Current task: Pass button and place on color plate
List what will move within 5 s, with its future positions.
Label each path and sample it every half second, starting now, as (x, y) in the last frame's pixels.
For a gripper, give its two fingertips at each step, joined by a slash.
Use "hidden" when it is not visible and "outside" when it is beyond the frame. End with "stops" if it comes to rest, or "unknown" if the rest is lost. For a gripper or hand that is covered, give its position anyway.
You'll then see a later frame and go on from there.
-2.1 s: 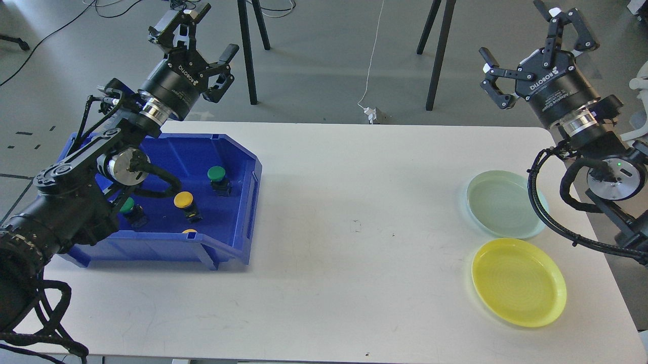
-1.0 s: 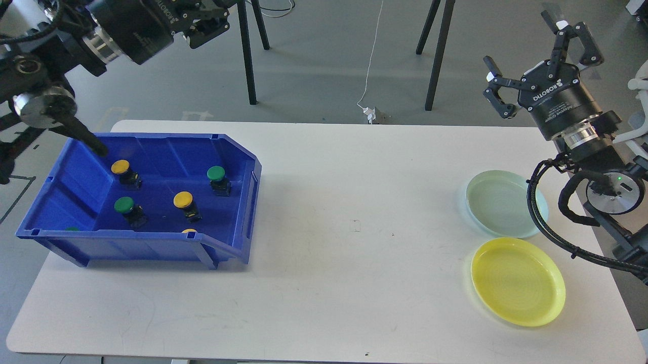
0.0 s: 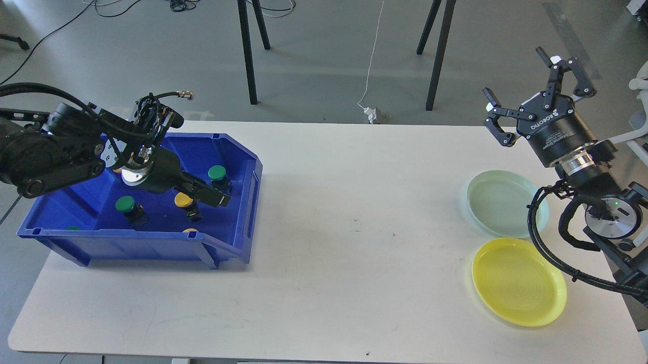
yellow push button: (187, 206) (187, 206) (187, 206) (189, 205) (192, 193) (220, 147) (320, 110) (396, 131) (412, 135) stops
robot's left gripper: (222, 198)/(193, 182) (199, 198)/(167, 185) (195, 203)/(163, 190) (197, 210)/(180, 203) (190, 204)/(189, 204) (174, 143)/(173, 143) (342, 102)/(341, 104) (400, 132)/(399, 134) stops
robot's right gripper: (538, 49)/(489, 86) (537, 57)/(488, 93) (539, 60)/(491, 95) (544, 68)/(495, 103) (546, 75)/(498, 108) (554, 82)/(504, 115) (552, 102)/(506, 144) (505, 154)/(468, 196) (438, 133)/(411, 182) (441, 117)/(412, 166) (441, 97)/(414, 140)

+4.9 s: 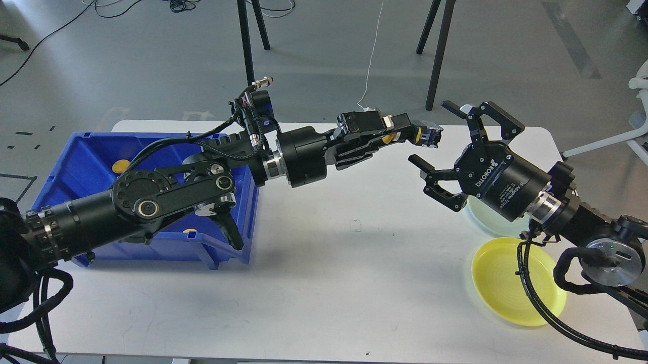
yellow push button: (411, 133) (410, 127) (409, 126) (403, 134) (407, 138) (462, 155) (510, 248) (522, 265) (532, 268) stops
robot's left gripper: (400, 134)/(399, 135) (400, 133)/(399, 135) (400, 132)/(398, 136) (401, 125)/(391, 143) (401, 123)/(390, 142) (399, 120)/(389, 140) (353, 76)/(345, 100) (215, 141)/(193, 140) (182, 175)/(157, 168) (147, 188)/(120, 178) (140, 204)/(112, 195)
robot's right gripper: (443, 105)/(412, 154) (424, 116)/(421, 119) (425, 118)/(425, 119) (418, 131)/(418, 132) (422, 135)/(422, 135) (472, 147)/(472, 147) (529, 273)/(529, 273) (552, 276)/(522, 282) (556, 260)/(508, 267) (571, 114)/(511, 138) (562, 94)/(499, 121)

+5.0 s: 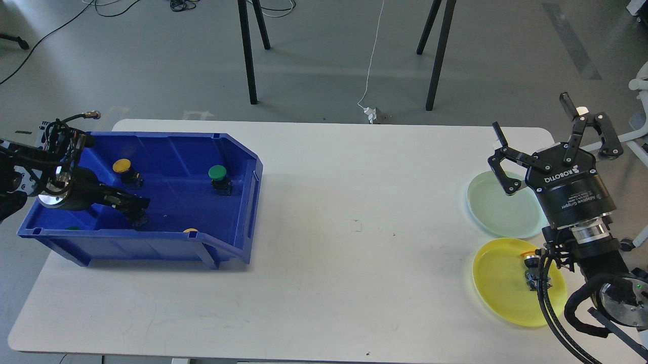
green push button: (131, 211) (131, 211) (132, 212) (148, 166) (286, 82) (348, 97) (349, 99) (350, 102) (350, 101) (349, 99) (376, 117)
robot's left gripper: (139, 204)/(111, 195) (136, 209)/(108, 201) (126, 204)/(124, 203) (133, 163)/(132, 163) (258, 60)/(257, 61) (331, 91)/(330, 92) (332, 93)/(331, 94) (333, 96)/(332, 97) (332, 96)/(332, 97) (333, 95)/(330, 98) (331, 76)/(318, 96)
robot's right gripper: (562, 95)/(499, 121) (557, 104)/(495, 130) (554, 114)/(493, 140) (555, 118)/(495, 145) (552, 119)/(504, 157) (433, 104)/(408, 154) (402, 85)/(375, 131) (379, 75)/(353, 120) (360, 89)/(352, 104) (356, 92)/(355, 96) (349, 106)/(349, 107)

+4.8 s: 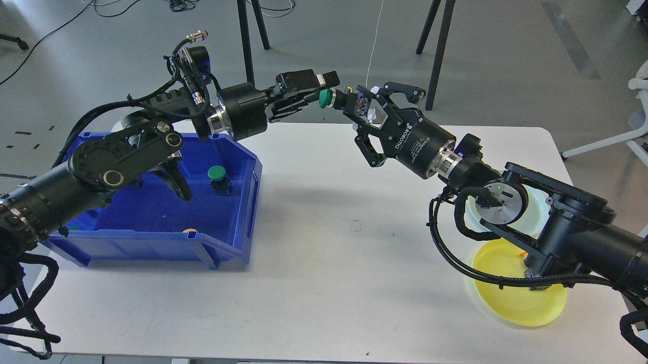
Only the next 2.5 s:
green push button: (346, 102) (425, 142) (503, 182) (519, 208) (512, 215) (513, 216)
robot's left gripper: (332, 83)/(319, 100) (330, 75)/(318, 95) (329, 71)/(317, 93) (329, 71)/(318, 93) (288, 48)/(286, 78) unknown
robot's right gripper: (353, 96)/(352, 97) (430, 91)/(430, 91) (529, 191)/(528, 192) (545, 206)/(507, 214) (532, 137)/(492, 164) unknown

